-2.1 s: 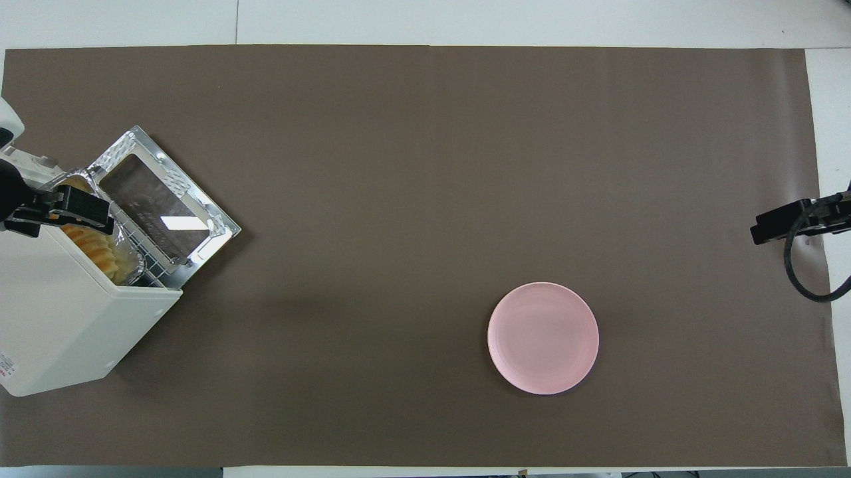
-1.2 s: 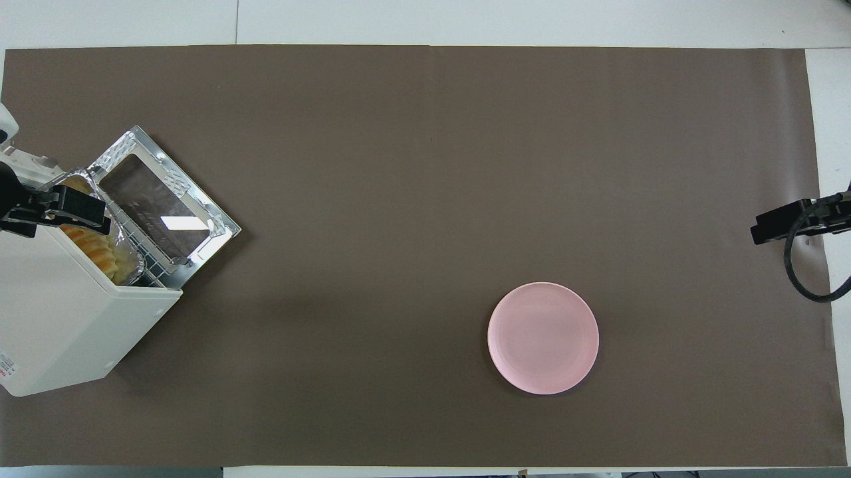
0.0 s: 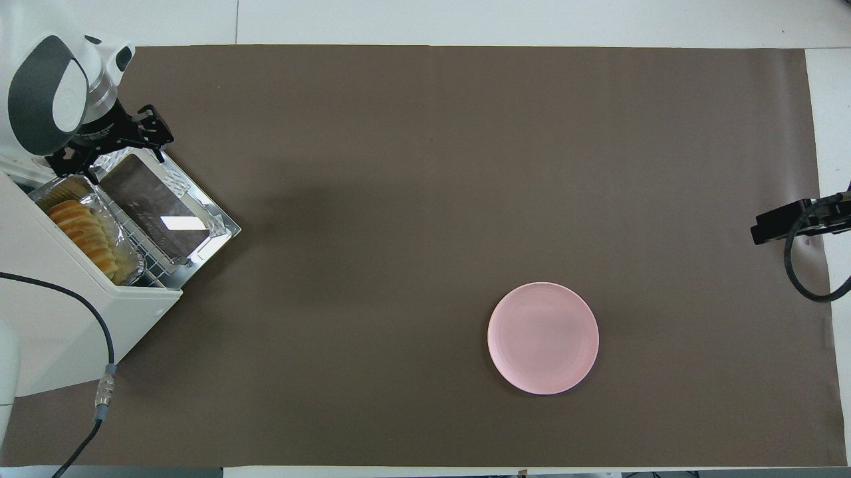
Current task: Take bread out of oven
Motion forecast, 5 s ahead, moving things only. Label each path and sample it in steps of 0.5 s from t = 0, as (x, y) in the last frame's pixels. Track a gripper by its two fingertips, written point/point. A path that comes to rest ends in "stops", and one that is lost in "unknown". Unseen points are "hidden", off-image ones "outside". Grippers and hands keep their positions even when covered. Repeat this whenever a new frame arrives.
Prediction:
foil tray: (88, 234) (88, 234) (88, 234) (89, 233) (105, 228) (165, 183) (331, 196) (361, 226) (369, 234) stops
golden ridged bread: (85, 238) (85, 238) (85, 238) (86, 237) (97, 231) (163, 178) (330, 188) (361, 220) (367, 228) stops
robot's left gripper: (155, 157)/(94, 177) (157, 184)/(101, 205) (162, 204)/(107, 227) (165, 213)/(118, 234) (144, 225)/(141, 227) (208, 169)/(207, 169) (373, 209)/(372, 209) (398, 243)/(397, 243) (406, 219)/(371, 222) (213, 138)/(152, 162) (95, 206)/(22, 221)
robot's right gripper: (833, 224)/(760, 234) (833, 224)/(760, 234) (835, 224)/(761, 234) (836, 225)/(762, 234) (820, 224)/(747, 235) (800, 230)/(729, 240) (790, 226)/(720, 238) (790, 227)/(720, 239) (763, 222)/(696, 233) (640, 218)/(577, 223) (514, 229)/(458, 229)

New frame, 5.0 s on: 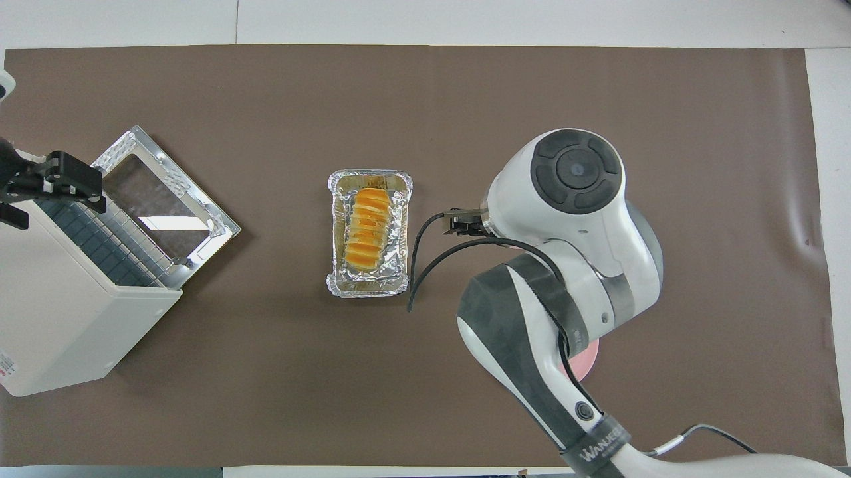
foil tray: (370, 234) (370, 234) (370, 234) (371, 233) (380, 229) (419, 199) (492, 165) (535, 174) (556, 181) stops
golden ridged bread: (367, 228) (367, 228) (367, 228) (369, 228) (380, 224) (421, 195) (492, 162) (530, 172) (547, 178) stops
robot's left gripper: (93, 209)/(20, 224) (84, 248)/(12, 260) (107, 247)/(36, 255) (109, 247)/(39, 255) (111, 247)/(41, 255) (109, 246)/(38, 255) (110, 245)/(39, 253) (111, 239)/(41, 247) stops
robot's right gripper: (512, 230)/(456, 229) (445, 233)/(396, 229) (442, 229)/(396, 225) (424, 226)/(408, 225) (413, 226)/(413, 226) (460, 181)/(460, 181) (556, 154)/(555, 154) (586, 166)/(586, 166) (596, 170)/(579, 169) (613, 165)/(564, 163) (583, 170)/(535, 167)

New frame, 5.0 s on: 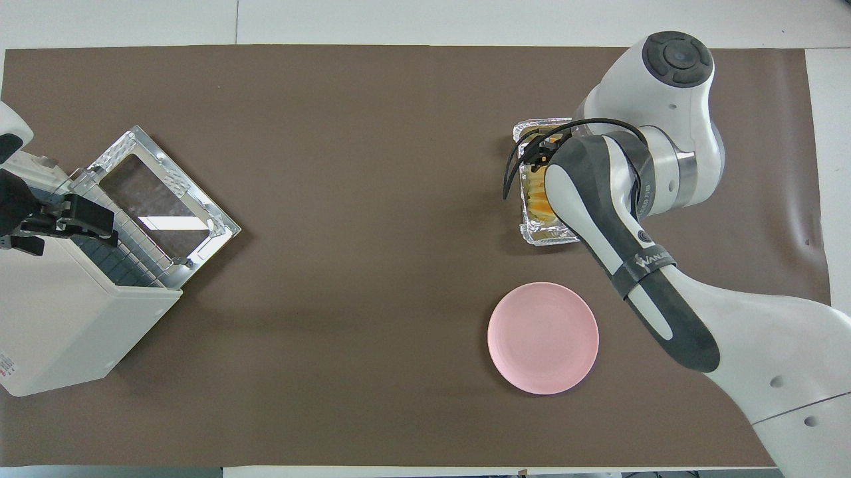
golden ridged bread: (547, 179) (547, 179) (547, 179) (551, 175) (554, 173) (571, 222) (551, 306) (547, 334) (539, 345) stops
robot's right gripper: (583, 169)/(535, 167) (577, 175)/(531, 172) (566, 182)/(530, 180) (556, 176)/(547, 176) (566, 179)/(558, 179) (584, 221)/(575, 220) (555, 308)/(547, 308) (548, 339)/(541, 340) (542, 346)/(535, 347) (555, 337)/(518, 341) (606, 262)/(548, 264)

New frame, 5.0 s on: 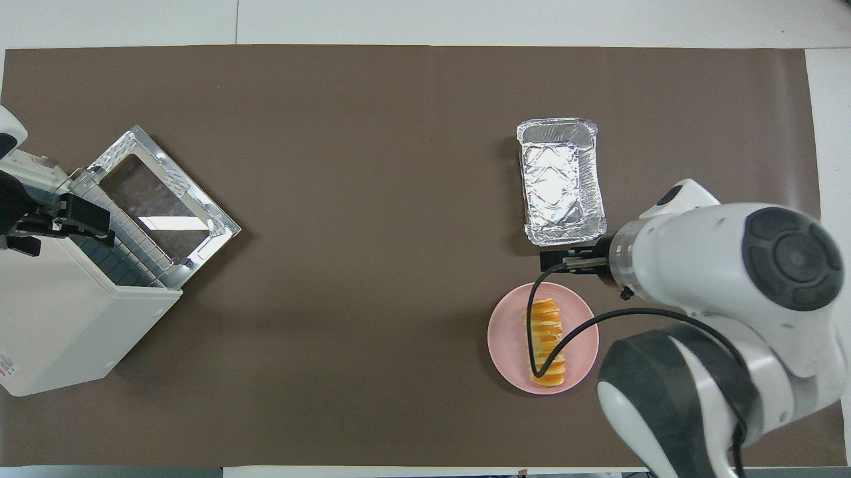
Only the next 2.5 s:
robot's right gripper: (611, 258)/(552, 261) (749, 237)/(678, 248) (843, 210)/(765, 220) (841, 210)/(764, 219) (849, 209)/(771, 218) (838, 215)/(762, 223)

